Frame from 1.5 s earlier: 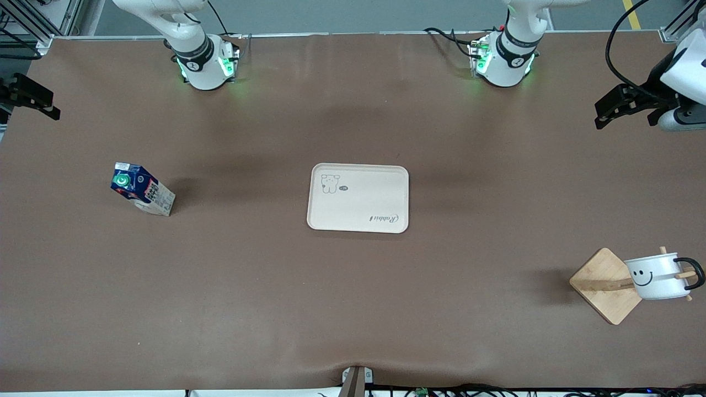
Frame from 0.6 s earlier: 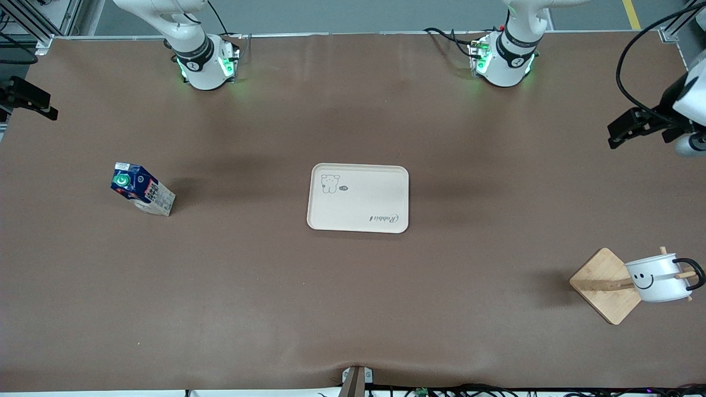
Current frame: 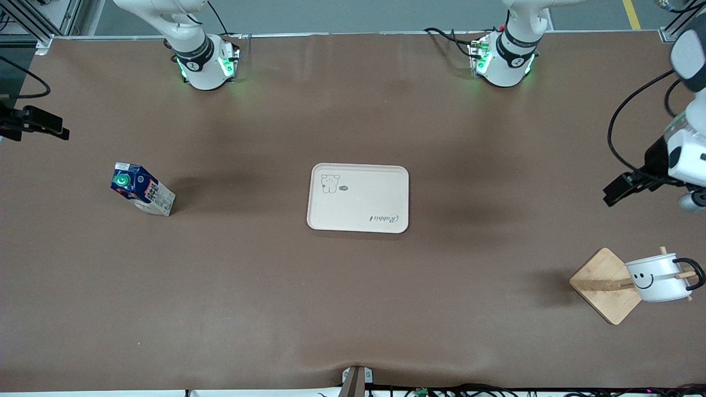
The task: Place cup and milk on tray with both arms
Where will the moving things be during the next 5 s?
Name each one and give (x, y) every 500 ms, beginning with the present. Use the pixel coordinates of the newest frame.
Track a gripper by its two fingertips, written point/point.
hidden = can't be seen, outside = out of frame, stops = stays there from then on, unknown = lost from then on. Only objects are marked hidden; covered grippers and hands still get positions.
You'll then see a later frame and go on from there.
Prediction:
blue and white milk carton: (143, 190) (143, 190) (143, 190) (143, 190) (143, 190) (137, 188) (169, 183) (252, 169) (314, 173) (327, 175) (328, 175)
robot's left gripper: (609, 201)/(647, 187) (606, 226)/(637, 211) (603, 247)/(630, 234) (617, 261)/(643, 251) (616, 270)/(641, 261) (612, 277)/(637, 270) (616, 279)/(637, 273) (619, 280)/(632, 276) (624, 280)/(630, 278) (628, 281)/(631, 280) (616, 275)/(620, 274)
robot's right gripper: (21, 136)/(66, 135) (40, 150)/(80, 150) (78, 176)/(113, 176) (103, 181)/(135, 181) (117, 177)/(147, 177) (115, 174)/(139, 174) (144, 167)/(166, 163) (237, 151)/(262, 149) (310, 160)/(333, 159) (318, 165)/(340, 164) (312, 167)/(343, 166)

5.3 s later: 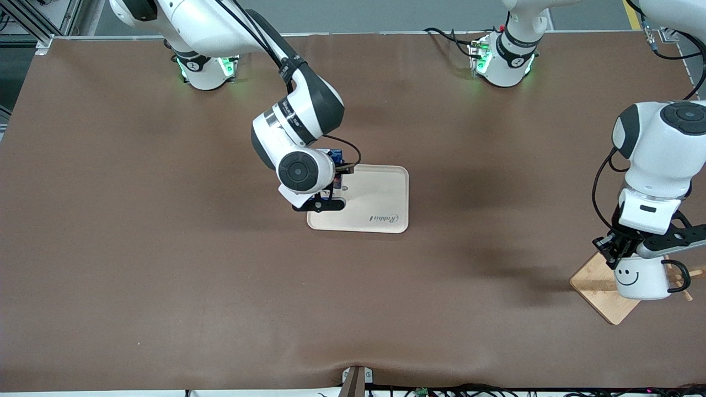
white smiley cup: (645, 277) (590, 257) (535, 237) (446, 203) (424, 193) (401, 184) (391, 177) stops
robot's left gripper: (611, 267)/(614, 266) (583, 248)/(587, 247) (510, 227)/(513, 226) (426, 195)/(429, 193) (385, 180)/(387, 178) (376, 182)/(379, 180) (370, 174)/(376, 171) (364, 181)/(388, 166) (421, 208)/(451, 190) (497, 213)/(532, 197) (559, 181)/(605, 174)
robot's right gripper: (311, 170)/(342, 168) (293, 169)/(327, 169) (203, 194)/(238, 200) (76, 180)/(115, 190) (32, 145)/(71, 155) (45, 145)/(85, 145) (26, 156)/(69, 156) (0, 139)/(47, 141) outside/(49, 129) outside/(49, 118) (4, 118)/(53, 118)

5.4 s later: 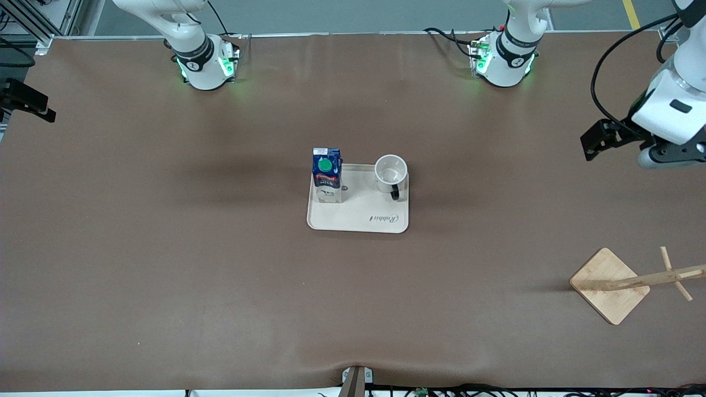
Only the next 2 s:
robot's left gripper: (588, 157)/(639, 153) (578, 129)/(625, 125) (575, 125)/(621, 121) (582, 124)/(628, 120) (584, 121)/(631, 117)

